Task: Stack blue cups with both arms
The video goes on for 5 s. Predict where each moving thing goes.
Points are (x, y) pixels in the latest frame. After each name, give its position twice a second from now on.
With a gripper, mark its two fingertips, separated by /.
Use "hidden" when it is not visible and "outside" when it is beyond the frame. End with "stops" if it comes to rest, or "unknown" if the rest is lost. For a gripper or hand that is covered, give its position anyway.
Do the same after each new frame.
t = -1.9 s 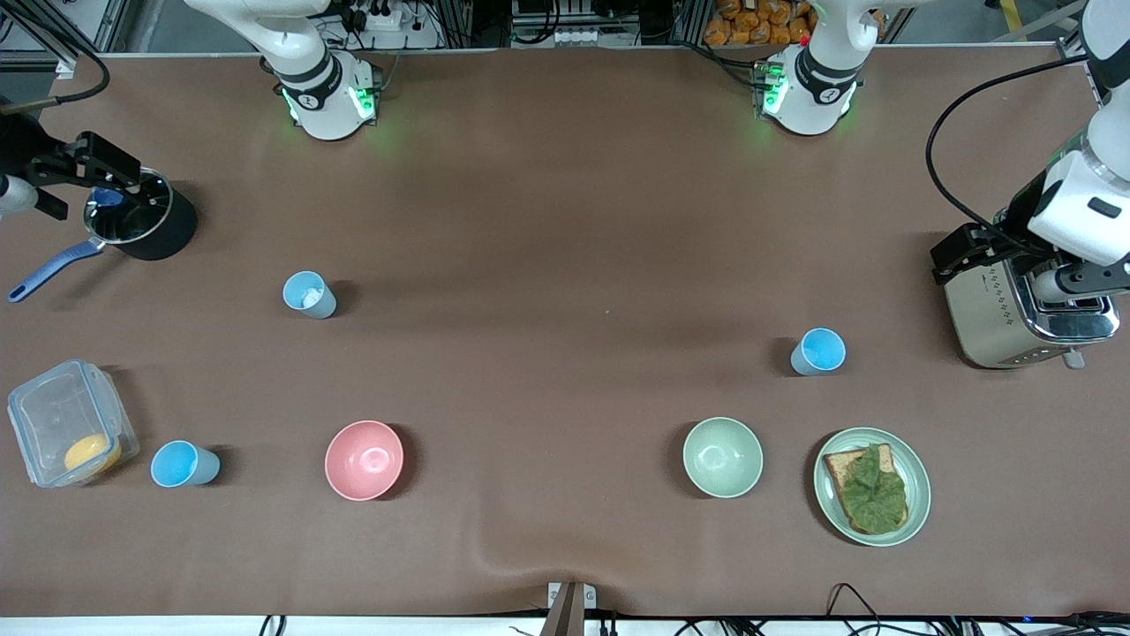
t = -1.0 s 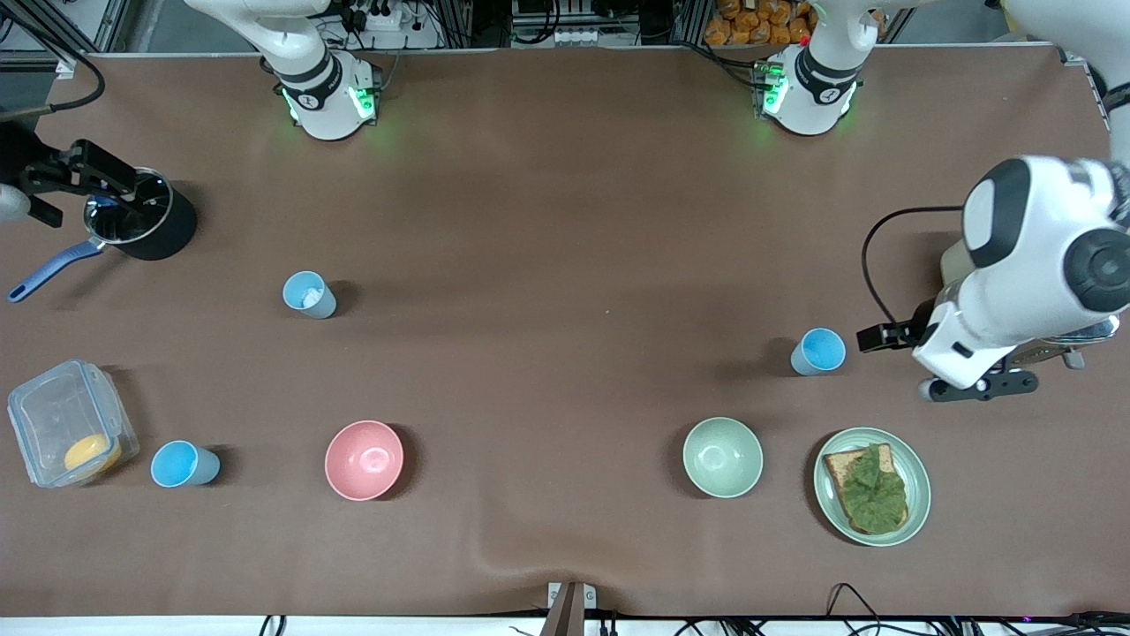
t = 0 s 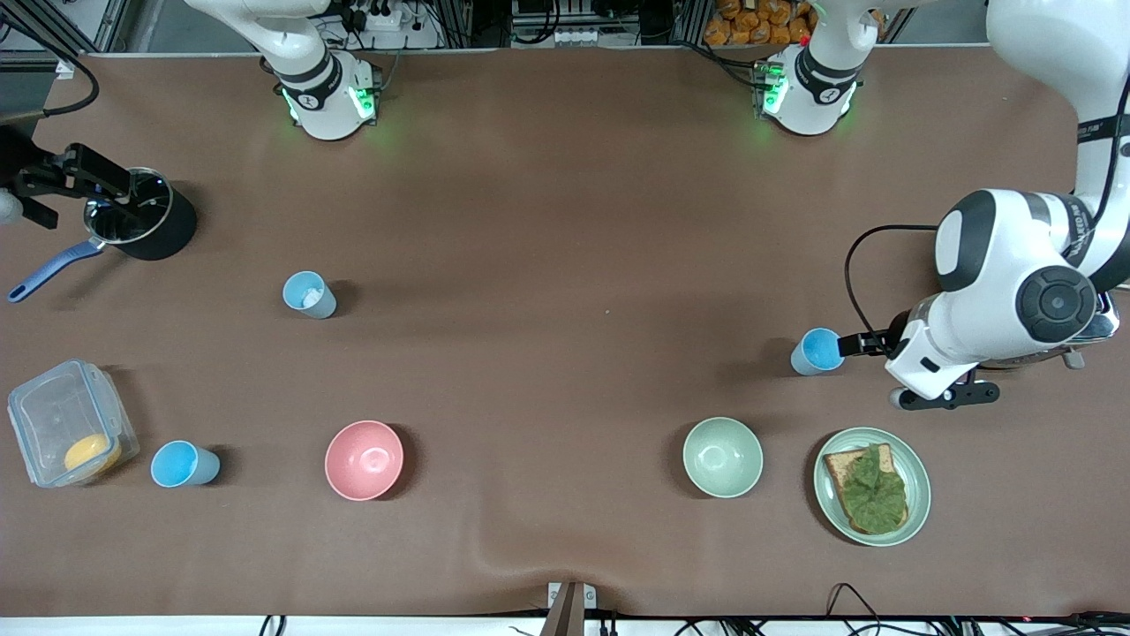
bright blue cup: (817, 352) (817, 352) (817, 352) (817, 351) (817, 350) (826, 359) (830, 365) stops
robot's left gripper: (844, 351)/(899, 345) (825, 349)/(876, 344) (816, 349)/(864, 344) (816, 349)/(846, 346) (827, 351)/(830, 350) (842, 360)/(844, 359) stops

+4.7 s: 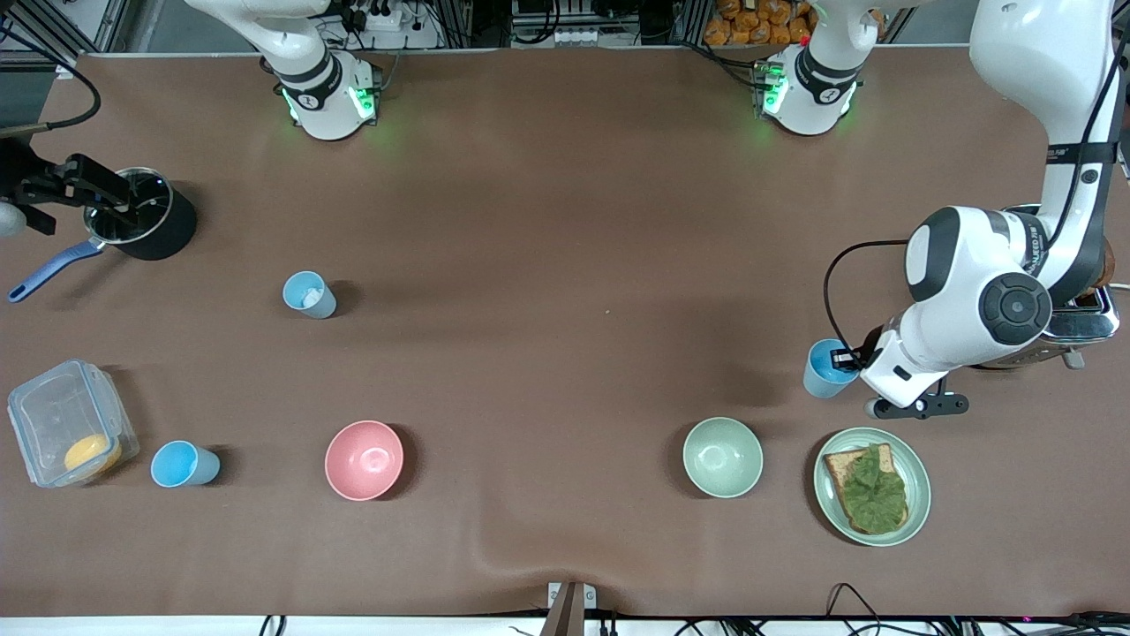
pale blue cup: (309, 295) (309, 295) (309, 295) (309, 295) (309, 295) (309, 295) (318, 295) (353, 292) (447, 273) (542, 255) (561, 268)
robot's right gripper: (57, 227)/(132, 218) (81, 239)/(152, 230) (163, 269)/(222, 261) (221, 270)/(272, 262) (255, 304)/(301, 297) (264, 304)/(304, 298) (297, 297)/(301, 297) (330, 298)/(331, 298) (442, 266)/(444, 266) (525, 253)/(526, 253) (543, 265)/(544, 265)

